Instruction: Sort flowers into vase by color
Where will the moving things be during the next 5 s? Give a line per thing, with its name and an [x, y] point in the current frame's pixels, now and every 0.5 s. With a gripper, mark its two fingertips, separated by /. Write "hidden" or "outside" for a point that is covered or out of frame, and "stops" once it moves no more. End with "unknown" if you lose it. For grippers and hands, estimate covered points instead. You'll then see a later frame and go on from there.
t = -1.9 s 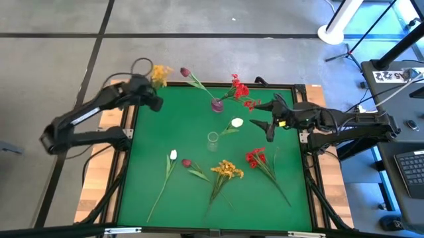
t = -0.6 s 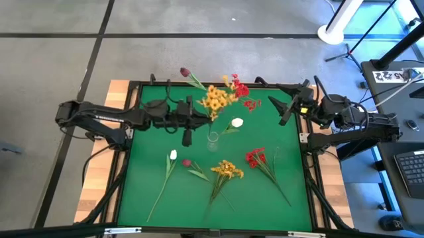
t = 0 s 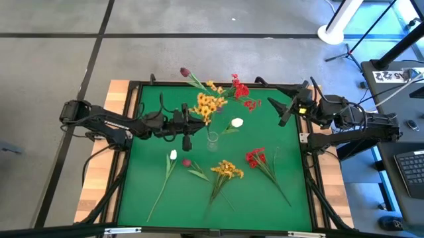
yellow flower bunch: [209, 109] [209, 111] [207, 117] [201, 120] [213, 124] stops
robot's left gripper: [208, 123]/[208, 124] [207, 124]/[208, 126] [206, 128]/[207, 135] [203, 128]/[205, 138] [204, 127]/[206, 137] [184, 130]/[187, 139] [162, 154]/[167, 161] [161, 164]/[167, 170] [175, 161]/[179, 168] [183, 155]/[186, 163] [190, 154]/[193, 162]
robot's right gripper: [268, 98]/[276, 87] [268, 98]/[275, 87] [268, 98]/[275, 87] [268, 98]/[275, 87] [267, 98]/[274, 88] [266, 100]/[274, 89] [265, 101]/[272, 90] [265, 101]/[272, 90] [265, 112]/[267, 99] [261, 147]/[256, 130] [250, 184]/[251, 169]

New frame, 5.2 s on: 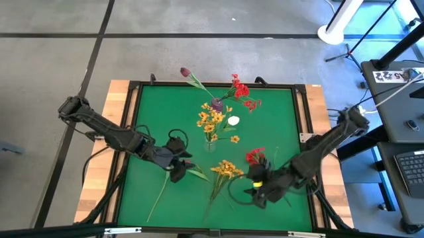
yellow flower bunch: [223, 179] [223, 179] [219, 177] [219, 176] [219, 174] [222, 174] [223, 174] [223, 174] [219, 173] [216, 173] [215, 170]
robot's left gripper: [192, 157]/[194, 165] [194, 177]/[196, 186] [193, 181]/[195, 190] [194, 180]/[195, 189] stops
robot's right gripper: [244, 191]/[247, 178] [230, 189]/[237, 182] [221, 175]/[229, 171] [222, 172]/[226, 169] [223, 168]/[223, 168] [225, 172]/[226, 171] [224, 184]/[229, 176] [221, 185]/[228, 179] [220, 180]/[226, 175] [222, 178]/[222, 178] [228, 178]/[228, 178]

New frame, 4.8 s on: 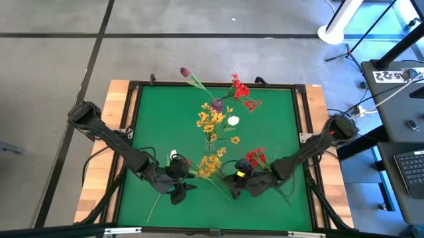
yellow flower bunch: [213, 173] [217, 166] [220, 159] [224, 152] [222, 152] [220, 152] [214, 152] [188, 155] [170, 155] [183, 141] [197, 127]
robot's left gripper: [194, 178]/[195, 187] [199, 176]/[198, 188] [212, 169]/[212, 182] [224, 166]/[223, 178] [227, 159]/[228, 171] [228, 160]/[228, 167] [227, 165]/[227, 166] [199, 153]/[199, 153] [182, 151]/[182, 151] [195, 137]/[195, 137] [203, 129]/[203, 129]
robot's right gripper: [223, 179]/[224, 178] [233, 172]/[233, 171] [233, 163]/[233, 162] [228, 158]/[228, 158] [228, 157]/[228, 157] [228, 157]/[228, 157] [227, 162]/[227, 158] [233, 166]/[233, 150] [233, 166]/[239, 152] [224, 162]/[232, 151] [219, 162]/[227, 151]

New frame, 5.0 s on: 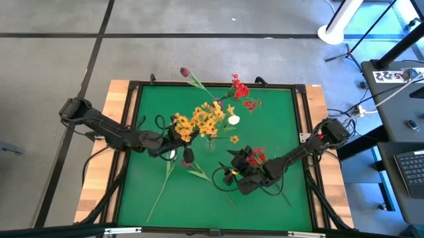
yellow flower bunch: [214, 123] [215, 124] [217, 125] [219, 127] [221, 128] [220, 126] [220, 125] [219, 130] [215, 130] [211, 129] [210, 129]
yellow flower bunch: [197, 127] [202, 128] [205, 128] [207, 130] [209, 131] [210, 128] [211, 128] [209, 134] [208, 136] [206, 139] [204, 141]
clear glass vase: [210, 142] [212, 142] [215, 142] [218, 143] [221, 143] [219, 141] [219, 141] [217, 142] [214, 143] stops
white tulip: [225, 128] [225, 132] [225, 134] [227, 138] [229, 142] [225, 140] [225, 139] [224, 138] [218, 135] [215, 134] [215, 136]
robot's left gripper: [203, 129]/[203, 129] [205, 133]/[205, 133] [208, 134]/[208, 134] [210, 138]/[210, 139] [212, 133]/[212, 133] [212, 132]/[212, 132] [212, 133]/[212, 133] [211, 141]/[211, 141] [207, 142]/[208, 142] [208, 144]/[208, 144] [206, 145]/[207, 151]
robot's right gripper: [219, 162]/[227, 151] [219, 161]/[228, 151] [219, 161]/[227, 150] [219, 159]/[228, 149] [217, 150]/[226, 140] [216, 145]/[226, 136] [217, 142]/[223, 136] [213, 146]/[218, 141] [211, 149]/[215, 144] [211, 148]/[215, 143] [212, 144]/[216, 139]

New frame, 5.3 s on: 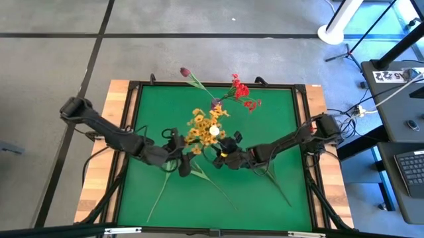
yellow flower bunch: [209, 130] [214, 137] [217, 142] stops
yellow flower bunch: [203, 138] [208, 146] [211, 151] stops
clear glass vase: [211, 143] [214, 151] [216, 156] stops
white tulip: [213, 136] [220, 148] [223, 156] stops
red flower bunch: [266, 169] [266, 169] [266, 169] [266, 169] [266, 169] [266, 169] [266, 169] [265, 169] [259, 166] [261, 146] [271, 125]
robot's left gripper: [200, 143]/[202, 150] [192, 146]/[195, 154] [191, 147]/[194, 155] [190, 147]/[194, 155] [189, 147]/[192, 154] [188, 152]/[190, 160] [183, 158]/[184, 166] [182, 160]/[184, 168] [182, 159]/[183, 168] [179, 147]/[180, 155] [182, 124]/[184, 132]
robot's right gripper: [212, 144]/[216, 139] [213, 151]/[217, 146] [214, 164]/[219, 154] [214, 165]/[220, 154] [219, 169]/[225, 156] [236, 186]/[239, 172] [267, 183]/[274, 172] [270, 183]/[277, 175] [268, 175]/[268, 175] [267, 149]/[268, 149] [267, 125]/[267, 125]

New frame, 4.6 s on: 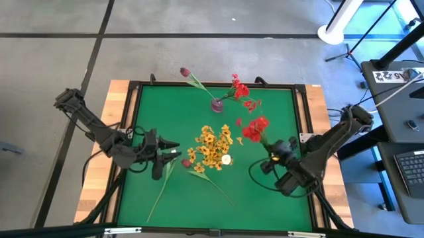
red flower bunch: [262, 141] [273, 122] [240, 116] [218, 95] [207, 86] [203, 81] [200, 79] [190, 72] [182, 75] [190, 76] [197, 77]
robot's left gripper: [180, 146]/[181, 153] [184, 117]/[186, 126] [199, 115]/[199, 124] [200, 110]/[200, 120] [208, 93]/[208, 102] [210, 92]/[210, 100] [211, 95]/[211, 95] [201, 84]/[201, 84] [196, 87]/[196, 87] [203, 85]/[203, 85] [212, 91]/[212, 91]
robot's right gripper: [265, 146]/[265, 146] [269, 119]/[269, 119] [246, 112]/[247, 112] [215, 103]/[215, 103] [205, 93]/[205, 93] [204, 89]/[204, 89] [204, 91]/[204, 89] [231, 98]/[235, 85] [244, 118]/[247, 109] [256, 118]/[259, 110] [255, 119]/[258, 112]

